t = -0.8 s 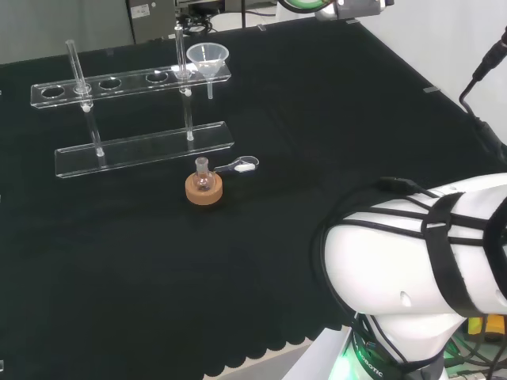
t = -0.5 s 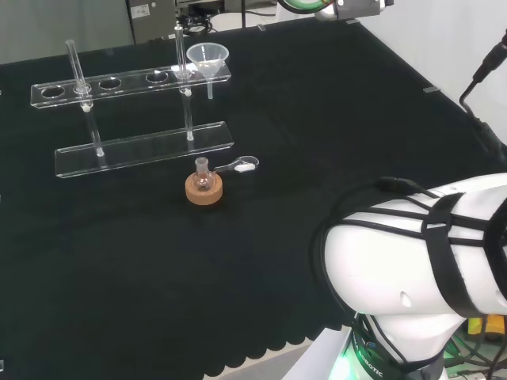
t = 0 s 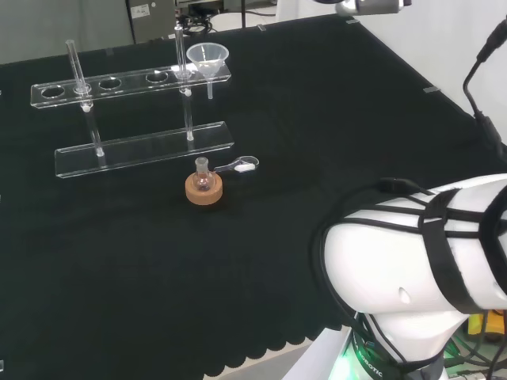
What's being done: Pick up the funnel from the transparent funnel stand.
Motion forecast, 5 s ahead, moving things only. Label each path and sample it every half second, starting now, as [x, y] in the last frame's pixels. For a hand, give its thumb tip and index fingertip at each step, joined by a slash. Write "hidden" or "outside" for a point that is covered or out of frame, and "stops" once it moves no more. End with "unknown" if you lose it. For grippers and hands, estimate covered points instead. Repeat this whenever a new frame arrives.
white robot hand: outside outside outside outside outside [206, 34]/[203, 6] [203, 44]/[200, 14] [200, 55]/[197, 23] [198, 63]/[195, 29] [196, 70]/[194, 33] [192, 74]/[191, 36]

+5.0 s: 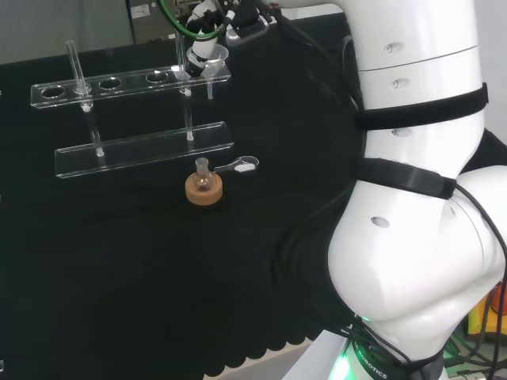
translucent plastic funnel: [208, 63] [208, 63] [208, 63] [208, 63] [208, 63] [208, 63] [209, 64] [210, 66] [211, 61] [213, 44] [215, 28]
white robot hand: [192, 74]/[191, 36] [195, 77]/[194, 38] [202, 79]/[200, 40] [200, 80]/[200, 41] [204, 81]/[202, 43] [208, 80]/[204, 44] [207, 80]/[205, 47] [206, 81]/[206, 49] [207, 75]/[207, 44] [209, 60]/[209, 28] [211, 46]/[211, 13]

